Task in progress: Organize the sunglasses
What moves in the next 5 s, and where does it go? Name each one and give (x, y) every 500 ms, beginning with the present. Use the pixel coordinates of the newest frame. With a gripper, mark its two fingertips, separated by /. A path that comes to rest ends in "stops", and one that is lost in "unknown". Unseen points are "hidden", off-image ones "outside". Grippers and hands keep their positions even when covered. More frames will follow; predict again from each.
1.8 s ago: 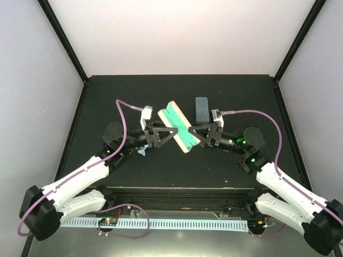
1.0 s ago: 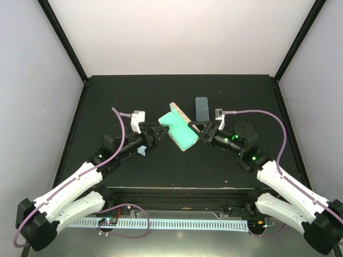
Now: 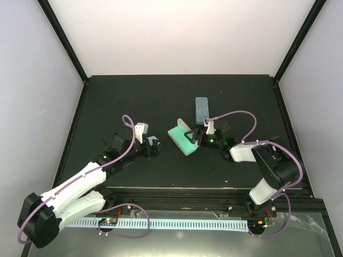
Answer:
glasses case with green lining: (184, 138) (183, 139) (183, 139) (183, 138) (184, 136) (186, 134) (188, 131) stops
light blue cleaning cloth: (148, 144) (148, 144) (148, 144) (148, 144) (148, 144) (148, 144) (148, 144) (149, 144) (151, 145) (173, 156) (180, 159)
robot's left gripper: (149, 140)/(164, 142) (149, 141)/(165, 144) (139, 135)/(155, 136) (131, 134)/(148, 133) (132, 137)/(149, 135) (133, 137)/(149, 136) (131, 137)/(148, 136) (128, 137)/(144, 135) (128, 138)/(145, 136) (140, 142)/(156, 143) (152, 156)/(163, 157)
robot's right gripper: (185, 134)/(194, 137) (185, 134)/(195, 135) (178, 136)/(189, 135) (163, 157)/(173, 155) (174, 147)/(187, 146) (177, 143)/(190, 142) (169, 148)/(180, 146) (153, 145)/(160, 144) (155, 145)/(155, 145) (184, 157)/(184, 157) (200, 163)/(207, 163)

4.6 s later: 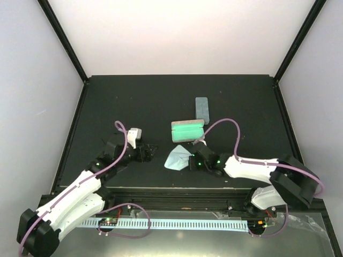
light blue cleaning cloth: (178, 158) (180, 160) (182, 161) (184, 162) (185, 162) (187, 161) (187, 160) (187, 160) (186, 160) (189, 162) (191, 164)
robot's left gripper: (143, 145)/(158, 147) (154, 157)/(164, 159) (164, 162)/(171, 164) (168, 164)/(173, 166) (168, 164)/(173, 166) (169, 164)/(174, 165) (170, 165)/(176, 167) (173, 167)/(179, 168) (176, 168)/(176, 168) stops
robot's right gripper: (190, 161)/(190, 161) (201, 161)/(209, 161) (205, 161)/(209, 161) (200, 159)/(200, 159) (198, 151)/(198, 151) (198, 146)/(198, 146) (201, 154)/(209, 154) (194, 163)/(200, 164) (196, 165)/(196, 165) (198, 164)/(198, 164) (201, 164)/(207, 165)

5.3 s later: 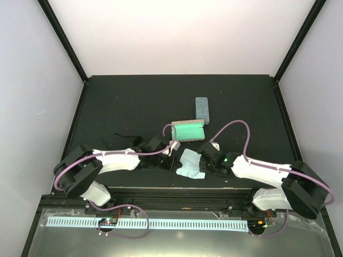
light blue cleaning cloth: (191, 164) (192, 164) (192, 164) (192, 164) (190, 165) (183, 165) stops
robot's left gripper: (180, 165)/(182, 166) (180, 165)/(181, 165) (184, 158)/(186, 159) (181, 156)/(185, 158) (184, 156)/(184, 156) (171, 160)/(173, 160) (163, 154)/(168, 155) (164, 156)/(170, 156) (166, 155)/(171, 156) (164, 153)/(170, 155) (168, 152)/(173, 153)
robot's right gripper: (201, 164)/(207, 165) (198, 159)/(203, 159) (203, 155)/(208, 155) (205, 158)/(211, 158) (207, 160)/(212, 160) (201, 162)/(206, 162) (191, 172)/(195, 172) (192, 177)/(192, 177) (197, 179)/(202, 177) (196, 156)/(204, 156) (192, 154)/(196, 154)

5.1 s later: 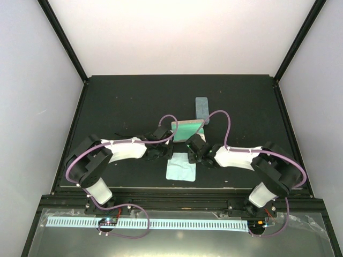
robot's left gripper: (168, 153)/(172, 153) (171, 153)/(171, 153) (173, 149)/(173, 149) (173, 150)/(173, 150) (171, 155)/(171, 155) (170, 159)/(170, 159) (171, 161)/(171, 161) (170, 164)/(170, 164) (171, 165)/(171, 165) (170, 167)/(170, 167) (169, 170)/(172, 171)
robot's right gripper: (191, 154)/(195, 154) (192, 154)/(192, 154) (192, 149)/(192, 149) (192, 149)/(192, 149) (194, 155)/(194, 155) (193, 159)/(193, 159) (192, 161)/(192, 161) (193, 163)/(193, 163) (193, 164)/(193, 164) (193, 166)/(193, 166) (191, 170)/(195, 170)

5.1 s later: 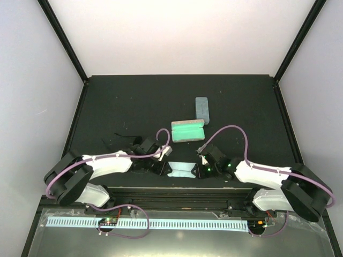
robot's left gripper: (169, 170)/(172, 171) (171, 169)/(173, 170) (170, 173)/(172, 173) (175, 161)/(176, 162) (176, 163)/(176, 163) (174, 162)/(174, 162) (164, 162)/(166, 162) (161, 162)/(167, 164) (163, 169)/(169, 170) (165, 169)/(170, 170) (167, 168)/(169, 168)
robot's right gripper: (192, 172)/(195, 171) (190, 170)/(194, 169) (192, 174)/(195, 174) (189, 163)/(191, 163) (182, 164)/(183, 164) (184, 163)/(186, 163) (202, 163)/(204, 163) (199, 163)/(206, 162) (195, 170)/(199, 169) (191, 170)/(193, 169) (191, 169)/(191, 169)

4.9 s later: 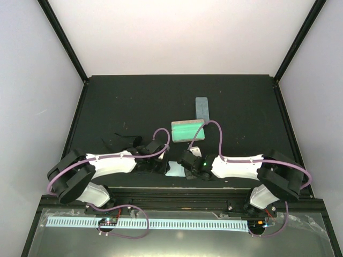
light blue cleaning cloth: (178, 169) (178, 169) (177, 169) (179, 163) (181, 152) (185, 134) stops
robot's left gripper: (166, 168)/(169, 169) (168, 168)/(168, 168) (167, 169)/(167, 169) (167, 167)/(167, 167) (174, 148)/(174, 148) (177, 132)/(177, 132) (179, 131)/(179, 131) (180, 131)/(180, 131) (179, 131)/(179, 131) (178, 132)/(178, 132) (177, 134)/(177, 134)
robot's right gripper: (191, 169)/(191, 169) (191, 169)/(191, 169) (189, 171)/(191, 170) (190, 168)/(190, 168) (193, 144)/(193, 144) (194, 129)/(194, 129) (195, 128)/(195, 128) (197, 129)/(197, 129) (199, 131)/(199, 131) (199, 133)/(199, 132) (197, 130)/(201, 129)

